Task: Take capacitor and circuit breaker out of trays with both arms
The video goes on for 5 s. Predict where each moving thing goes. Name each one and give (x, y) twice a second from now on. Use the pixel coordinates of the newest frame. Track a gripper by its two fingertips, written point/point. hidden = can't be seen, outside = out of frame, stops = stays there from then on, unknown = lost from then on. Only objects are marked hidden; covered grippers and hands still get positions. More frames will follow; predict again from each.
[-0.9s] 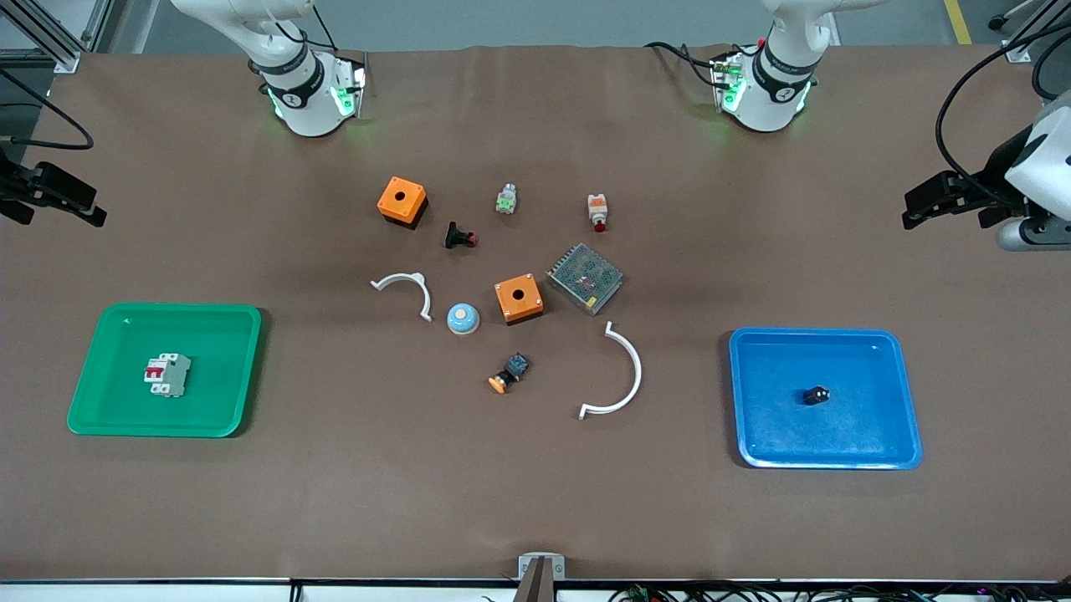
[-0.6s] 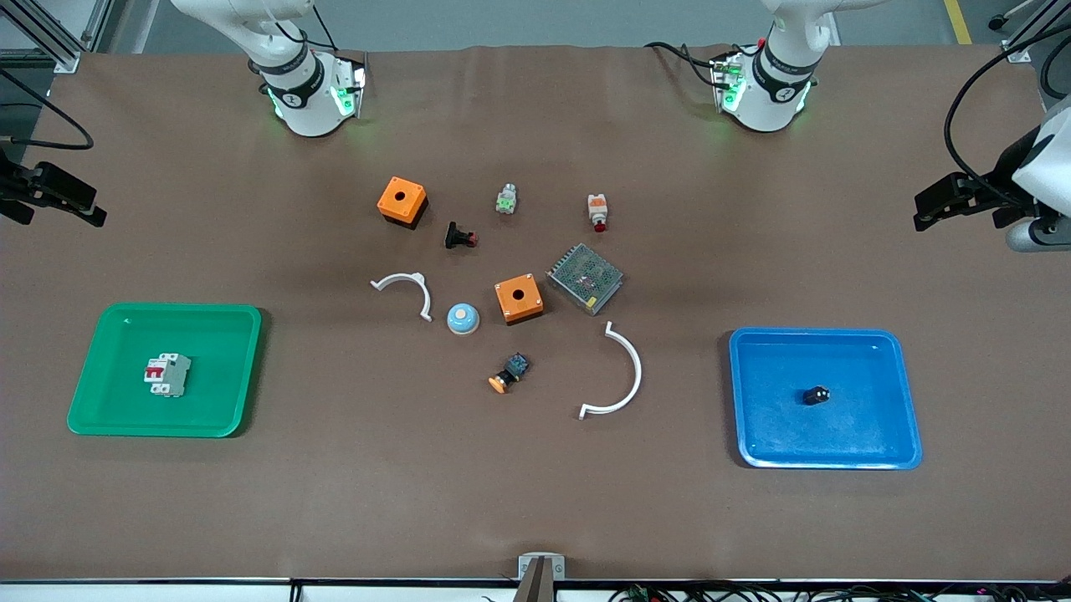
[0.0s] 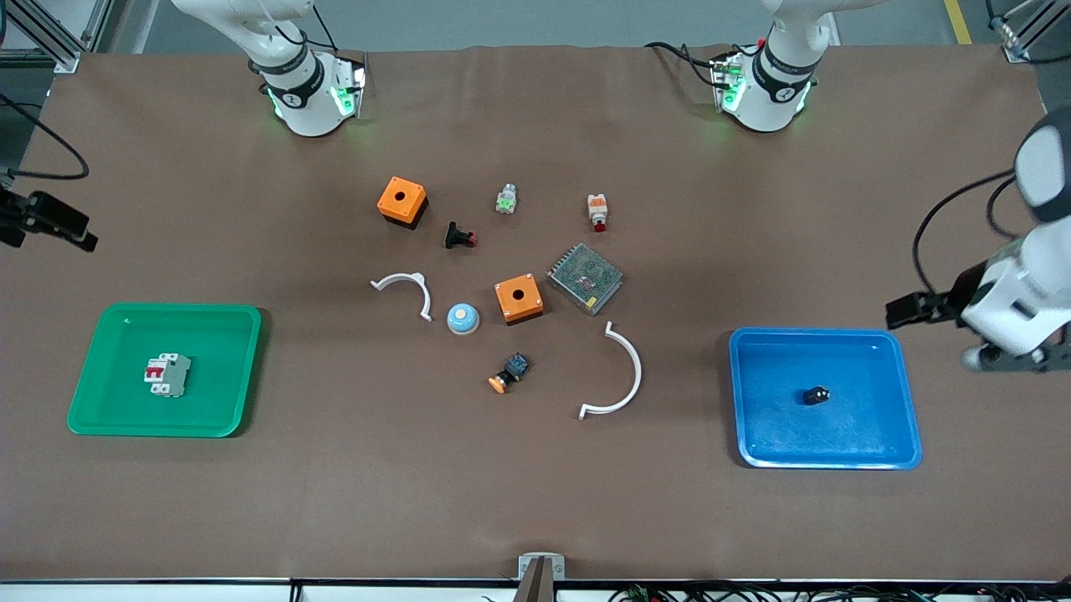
white and red circuit breaker: (166, 375) (166, 375) (166, 375) (166, 375) (166, 375) (168, 375) (171, 374) (213, 366) (317, 365) (351, 368) (367, 370)
small black capacitor: (815, 395) (815, 395) (815, 395) (815, 395) (815, 395) (815, 395) (815, 394) (773, 374) (680, 351) (614, 344) (580, 344)
robot's left gripper: (891, 323)/(953, 321) (840, 385)/(892, 384) (816, 404)/(856, 403) (806, 404)/(840, 403) (802, 399)/(829, 397) (804, 395)/(823, 394) (810, 399)/(826, 398) (767, 379)/(785, 375) (678, 352)/(694, 345) (602, 342)/(616, 333) (576, 348)/(589, 339)
robot's right gripper: (25, 241)/(93, 245) (56, 298)/(114, 305) (90, 353)/(140, 358) (117, 370)/(164, 372) (140, 380)/(184, 378) (153, 378)/(184, 377) (160, 378)/(178, 376) (203, 371)/(223, 370) (308, 368)/(327, 369) (352, 369)/(371, 370) (357, 372)/(377, 373)

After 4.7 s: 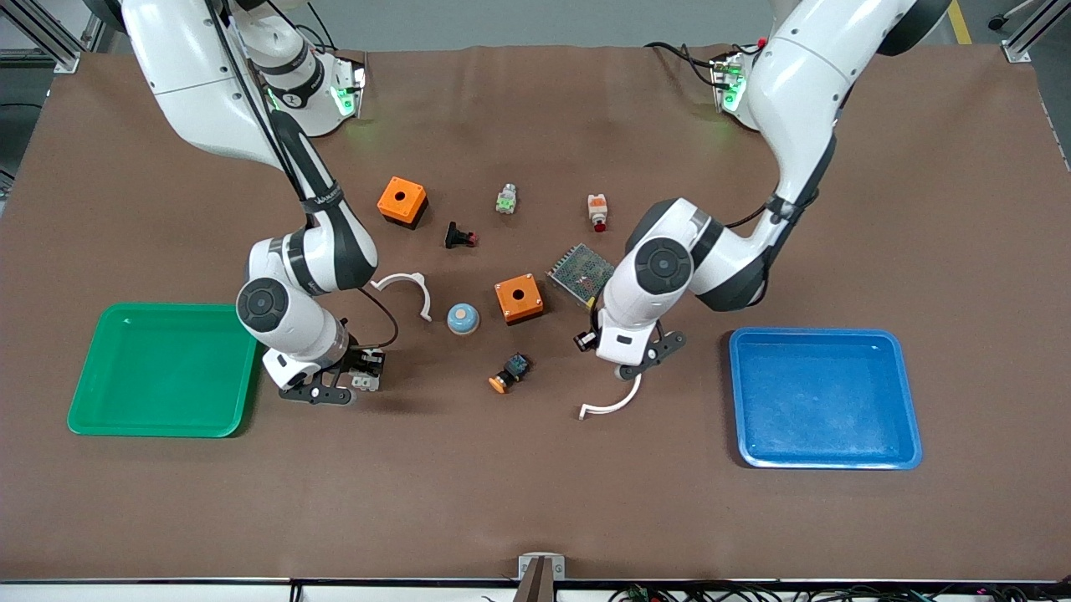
robot's left gripper: (589, 343)/(603, 334) (570, 349)/(583, 341) (570, 363)/(601, 342) (655, 363)/(704, 340) (800, 307)/(865, 290) (880, 245)/(953, 232) (917, 215)/(990, 206) (901, 201)/(973, 198) stops
robot's right gripper: (357, 371)/(376, 372) (349, 371)/(380, 374) (309, 364)/(357, 366) (209, 334)/(264, 333) (101, 307)/(159, 305) (63, 301)/(123, 298) (54, 289)/(112, 287) (41, 278)/(101, 275) (55, 230)/(121, 230) (51, 195)/(119, 194) (69, 184)/(136, 184)

